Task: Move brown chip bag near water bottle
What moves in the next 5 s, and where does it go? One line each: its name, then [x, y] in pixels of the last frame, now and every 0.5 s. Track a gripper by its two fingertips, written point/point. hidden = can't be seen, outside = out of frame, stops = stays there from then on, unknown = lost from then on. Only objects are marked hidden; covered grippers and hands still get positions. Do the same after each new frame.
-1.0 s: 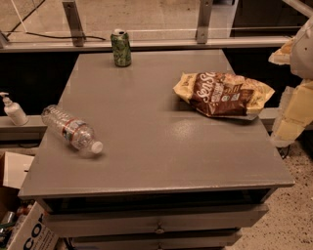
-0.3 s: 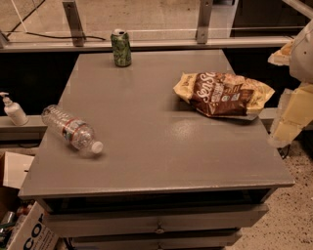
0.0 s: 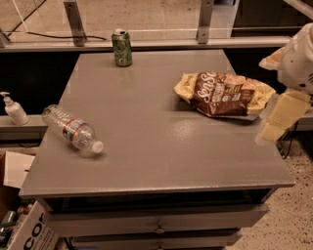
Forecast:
brown chip bag: [224, 95] [224, 95] [224, 95] [223, 94] [221, 92] [216, 87] [208, 77] [186, 74] [161, 75] [139, 83] [121, 95]
robot gripper with yellow fingers: [262, 142]/[260, 64] [245, 131]/[248, 67] [239, 121]/[246, 67] [235, 114]/[241, 70] [231, 108]/[236, 78] [226, 97]/[229, 82] [221, 81]/[224, 71] [200, 78]/[203, 68] [176, 79]/[179, 69] [154, 86]/[157, 75] [134, 97]/[138, 86]

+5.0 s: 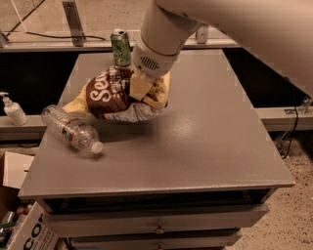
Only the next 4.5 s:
brown chip bag: [121, 95] [118, 105] [117, 109] [118, 109] [118, 110] [125, 111] [129, 111] [132, 111] stops
clear plastic water bottle: [71, 129] [61, 136] [56, 140] [58, 137] [57, 138] [58, 137] stops
robot gripper with yellow fingers: [134, 97]/[138, 86] [130, 107]/[134, 95] [129, 112]/[133, 101] [130, 113]/[134, 101] [131, 114]/[135, 101] [129, 132]/[140, 93] [136, 136]/[150, 87] [148, 132]/[164, 81] [173, 130]/[184, 78] [191, 131]/[195, 76]

